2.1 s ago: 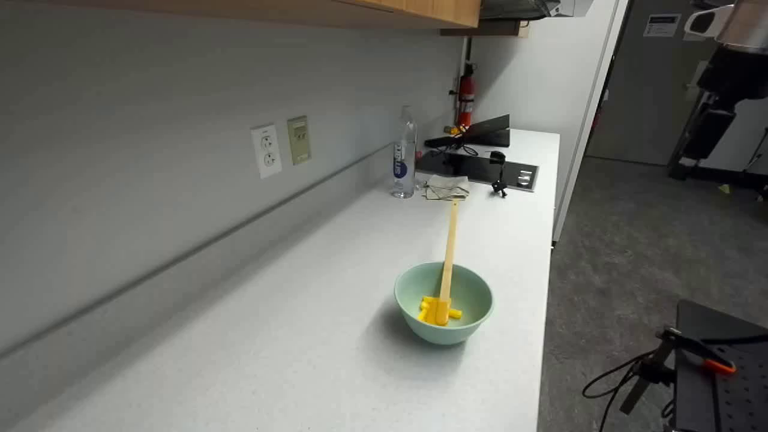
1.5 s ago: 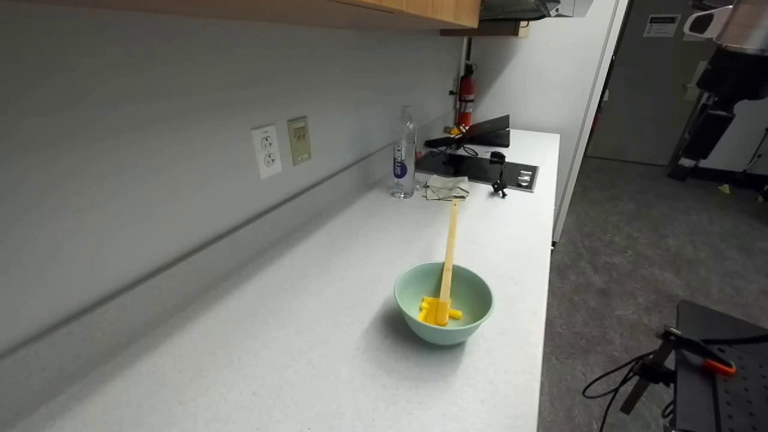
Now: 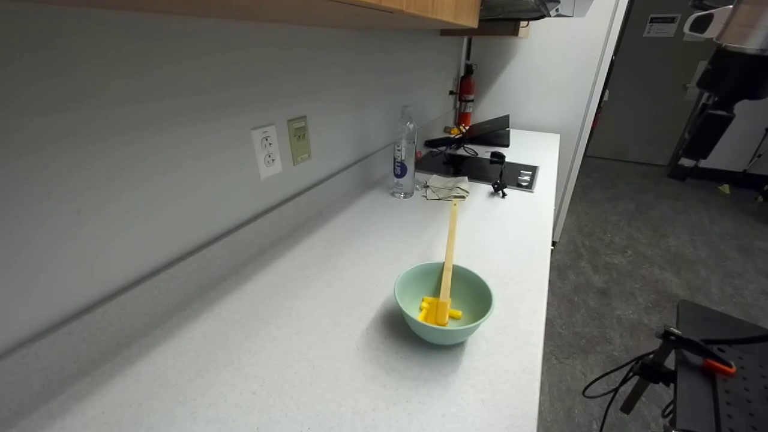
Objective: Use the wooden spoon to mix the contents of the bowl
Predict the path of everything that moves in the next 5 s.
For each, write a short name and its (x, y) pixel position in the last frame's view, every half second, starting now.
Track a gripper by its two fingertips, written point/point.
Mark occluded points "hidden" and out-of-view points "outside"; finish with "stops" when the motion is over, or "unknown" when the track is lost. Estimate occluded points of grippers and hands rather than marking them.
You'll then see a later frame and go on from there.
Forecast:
gripper: (684, 155)/(677, 176) (684, 156)/(677, 176) (684, 156)/(677, 177) (684, 156)/(677, 176) (611, 147)/(598, 167) (582, 150)/(565, 170) (565, 170)/(537, 186) (530, 189)/(491, 196) (526, 197)/(484, 200) (491, 199)/(448, 190) (492, 199)/(450, 192)

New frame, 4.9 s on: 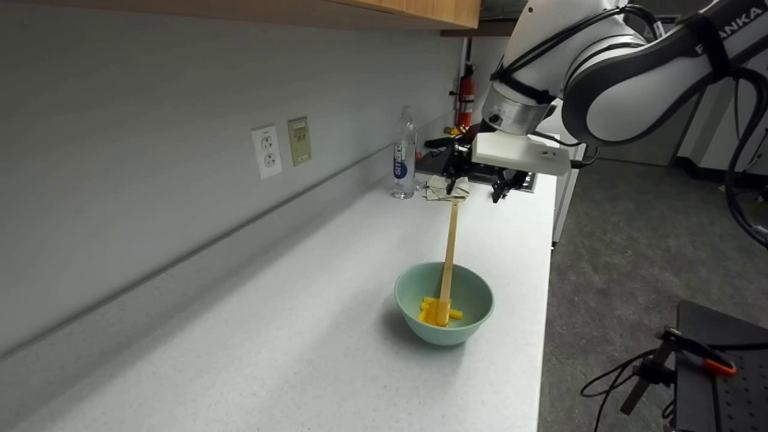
wooden spatula with yellow head: (448, 269) (448, 269) (448, 269) (448, 269) (448, 269) (448, 269) (445, 265) (440, 246) (432, 214) (441, 230) (438, 252)
gripper: (492, 199)/(450, 191) (473, 206)/(432, 200) (467, 209)/(426, 203) (467, 212)/(426, 206) (471, 211)/(431, 205) (465, 220)/(436, 215) (451, 219)/(443, 218) (445, 199)/(438, 198) (435, 148)/(428, 147) (440, 166)/(433, 165) (436, 184)/(428, 184)

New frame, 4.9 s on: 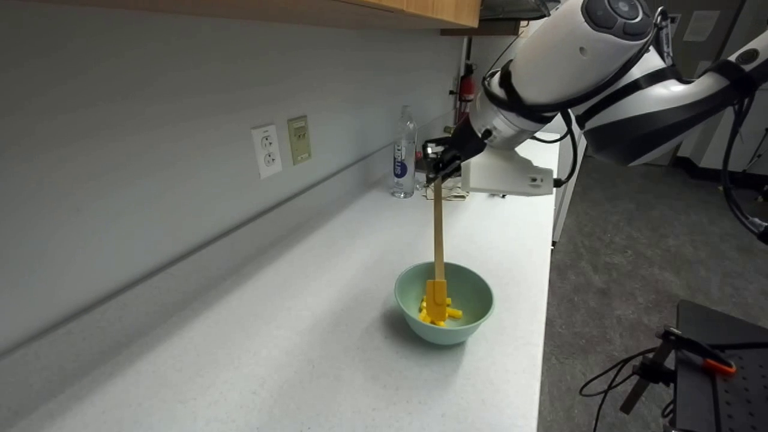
wooden spatula with yellow head: (438, 250) (434, 258) (426, 249) (426, 245) (439, 258) (431, 243) (418, 228) (436, 258) (423, 236) (416, 223) (429, 250)
gripper: (436, 181)/(429, 180) (431, 200)/(424, 200) (420, 181)/(414, 182) (417, 182)/(410, 182) (427, 201)/(420, 201) (421, 183)/(415, 184) (412, 165)/(406, 165) (426, 206)/(419, 206) (421, 187)/(414, 187) (413, 160)/(406, 159) (419, 193)/(413, 192)

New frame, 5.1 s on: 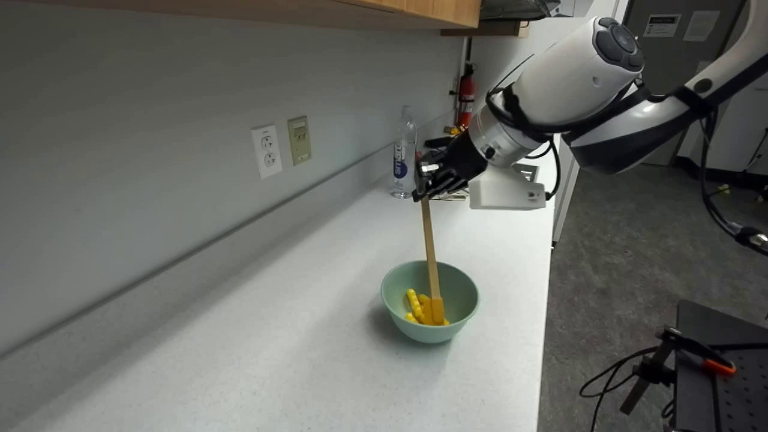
wooden spatula with yellow head: (431, 254) (432, 243) (423, 228) (434, 248) (435, 246) (423, 230) (414, 219) (425, 237) (430, 247) (428, 257) (426, 245)
gripper: (421, 198)/(415, 198) (422, 183)/(416, 184) (416, 164)/(410, 164) (425, 196)/(419, 197) (424, 185)/(417, 185) (412, 152)/(406, 151) (415, 160)/(408, 159) (421, 177)/(415, 176) (429, 191)/(423, 190) (431, 203)/(424, 201) (424, 185)/(417, 184)

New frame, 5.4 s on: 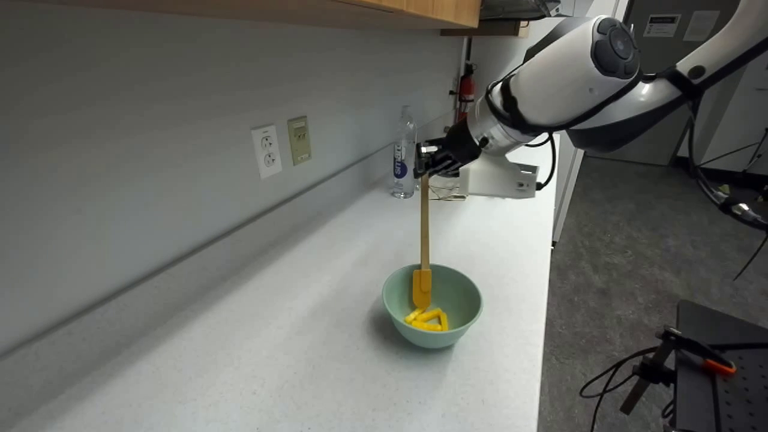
wooden spatula with yellow head: (425, 235) (435, 252) (437, 271) (431, 278) (425, 278) (429, 273) (427, 252) (420, 232) (419, 225) (422, 232) (434, 250)
mint green bowl: (432, 306) (432, 309) (431, 320) (425, 326) (425, 326) (425, 326) (430, 317) (434, 301) (432, 291) (432, 289) (439, 303)
yellow toy fries: (427, 320) (431, 324) (431, 338) (422, 347) (422, 347) (422, 345) (426, 334) (431, 314) (430, 303) (432, 303) (438, 318)
gripper: (423, 176)/(416, 176) (431, 196)/(424, 195) (438, 217)/(431, 215) (433, 213)/(426, 211) (427, 214)/(420, 212) (426, 214)/(418, 213) (420, 187)/(414, 187) (413, 170)/(406, 170) (414, 167)/(408, 167) (421, 174)/(415, 174) (435, 195)/(428, 194)

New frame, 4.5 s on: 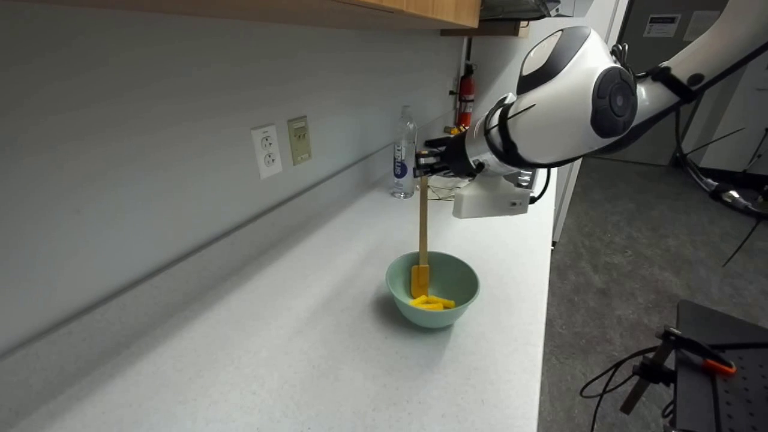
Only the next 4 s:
wooden spatula with yellow head: (422, 233) (435, 251) (431, 257) (428, 245) (435, 252) (435, 272) stops
mint green bowl: (432, 289) (440, 304) (445, 312) stops
yellow toy fries: (432, 304) (439, 319) (445, 328) stops
gripper: (422, 174)/(415, 174) (436, 196)/(429, 195) (437, 199)/(430, 197) (431, 182)/(424, 180) (434, 187)/(427, 186) (439, 204)/(425, 202) (452, 203)/(416, 198) (459, 206)/(417, 200) (487, 159)/(444, 146)

